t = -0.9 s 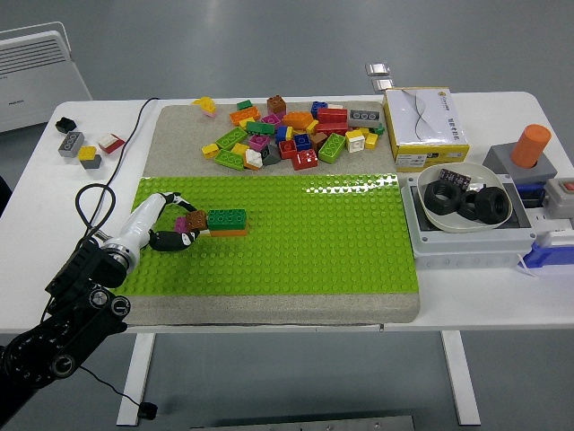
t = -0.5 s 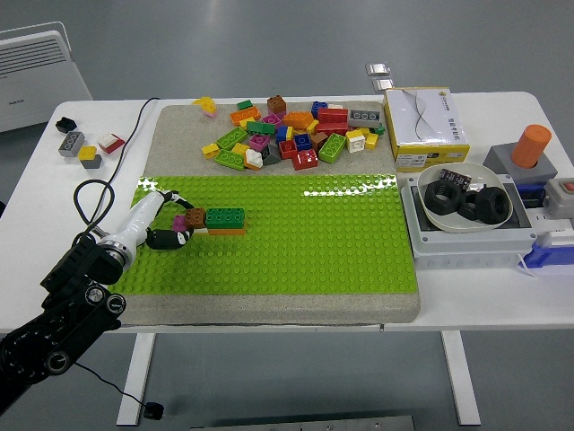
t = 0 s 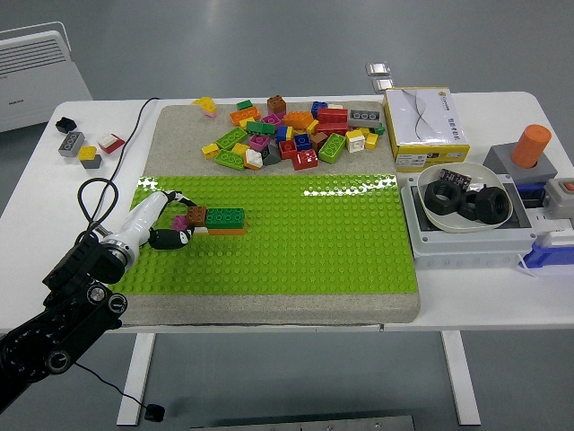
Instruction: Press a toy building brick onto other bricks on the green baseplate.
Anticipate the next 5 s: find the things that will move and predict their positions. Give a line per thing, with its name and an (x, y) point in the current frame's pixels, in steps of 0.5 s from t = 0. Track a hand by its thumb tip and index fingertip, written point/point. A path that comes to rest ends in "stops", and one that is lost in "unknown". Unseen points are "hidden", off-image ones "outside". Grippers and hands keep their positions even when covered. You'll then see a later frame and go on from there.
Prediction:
white and black robot hand: (193, 228)/(196, 206) (193, 228)/(196, 206) (195, 230)/(196, 201) (195, 231)/(196, 199) (195, 234)/(196, 201) (196, 237)/(196, 202) (195, 233)/(195, 198) (201, 231)/(193, 189) (215, 229)/(193, 197) (220, 229)/(194, 208) (222, 234)/(196, 212)

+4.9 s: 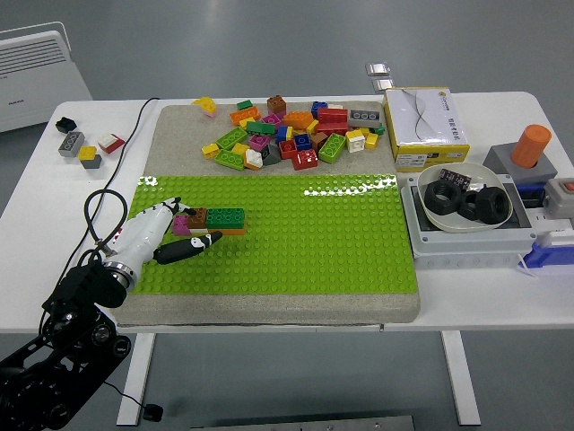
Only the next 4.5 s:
white and black robot hand: (222, 233)/(196, 212) (222, 237)/(197, 215) (222, 238)/(198, 215) (225, 234)/(200, 212) (201, 216)/(176, 192) (163, 220)/(151, 194) (138, 232)/(139, 207) (124, 234)/(131, 210) (120, 235)/(129, 213) (121, 240)/(131, 217)

